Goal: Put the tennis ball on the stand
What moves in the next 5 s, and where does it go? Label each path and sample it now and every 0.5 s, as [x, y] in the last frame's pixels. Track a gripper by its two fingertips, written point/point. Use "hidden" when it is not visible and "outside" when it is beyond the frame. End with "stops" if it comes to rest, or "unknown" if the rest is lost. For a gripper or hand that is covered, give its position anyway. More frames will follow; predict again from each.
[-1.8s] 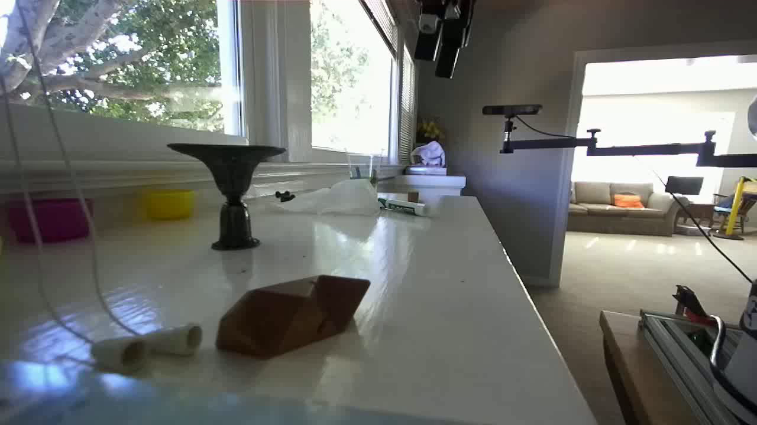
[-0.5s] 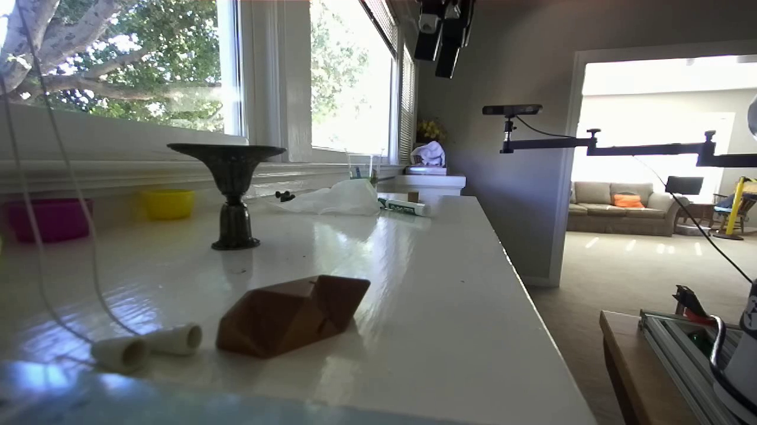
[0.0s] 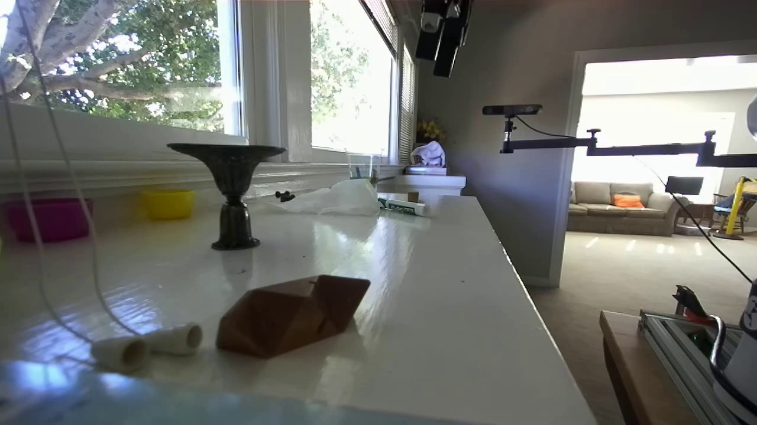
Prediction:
white blind cord tassel: [173, 341] [173, 341] [173, 341] [173, 341] [173, 341] [173, 341] [168, 340] [162, 338] stops
black robot gripper: [425, 58]/[441, 74] [335, 84]/[345, 90] [256, 105]/[266, 101] [247, 104]/[256, 99] [186, 64]/[212, 74] [111, 16]/[157, 43] outside outside outside outside [61, 6]/[130, 29]

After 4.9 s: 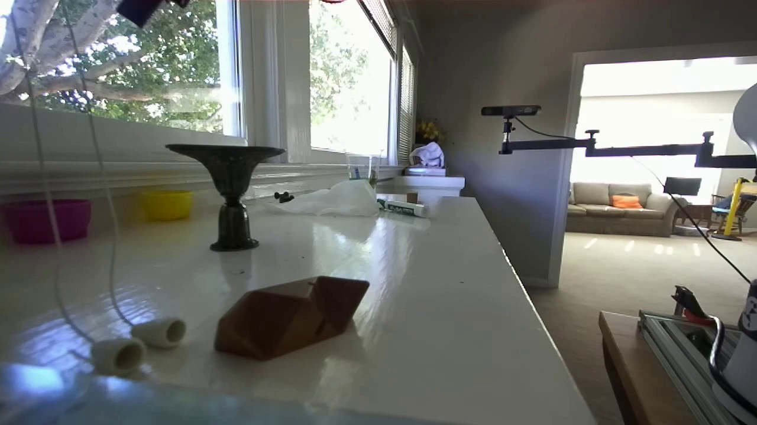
black robot gripper: [59, 0]/[129, 21] [71, 48]/[139, 78] [33, 99]/[100, 128] [0, 89]/[30, 120] outside outside [0, 12]/[0, 57] [0, 47]/[0, 86] [0, 106]/[0, 136] [0, 141]/[0, 161] [0, 175]/[0, 186]

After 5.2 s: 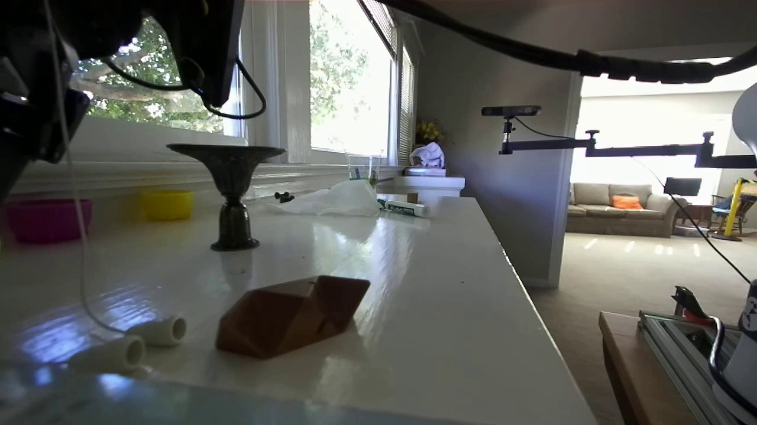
black robot gripper: [0, 189]/[0, 196] [0, 220]/[3, 214] [0, 225]/[0, 220] [0, 230]/[0, 224] [0, 242]/[4, 233] [0, 250]/[6, 239] [0, 253]/[1, 242] [0, 249]/[0, 239] [0, 241]/[6, 234] [0, 232]/[14, 229] [4, 216]/[26, 218]

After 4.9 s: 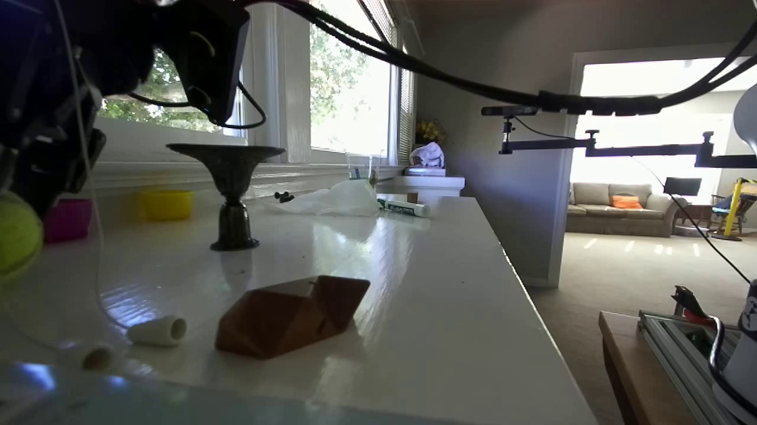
yellow-green tennis ball: [5, 236] [28, 181] [96, 148] [172, 139] [187, 102] [197, 88] [205, 88] [214, 99] [236, 117] stops
white blind cord tassel: [156, 332] [160, 327] [166, 311] [164, 288] [163, 284] [163, 284] [164, 285] stops
black robot gripper: [0, 224]/[20, 224] [29, 163]/[64, 174] [100, 131]/[133, 143] [175, 126]/[198, 135] [193, 89]/[214, 101] [204, 75]/[222, 86] [213, 76]/[228, 85] [225, 87]/[237, 94] [249, 107]/[256, 111] [250, 109]/[256, 113] [245, 112]/[251, 115]

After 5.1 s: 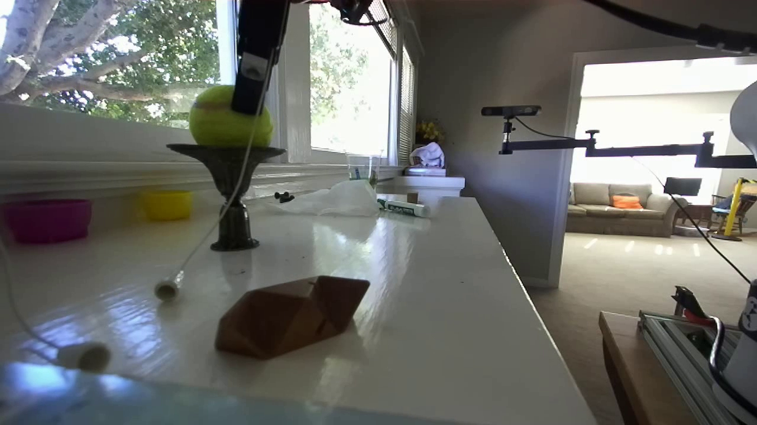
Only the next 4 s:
black robot gripper: [245, 112]/[251, 116] [228, 110]/[240, 114] [211, 107]/[229, 112] [193, 103]/[217, 108] [163, 77]/[190, 73] [152, 59]/[182, 71] [273, 92]/[290, 84] [276, 81]/[290, 69] [279, 71]/[290, 57]

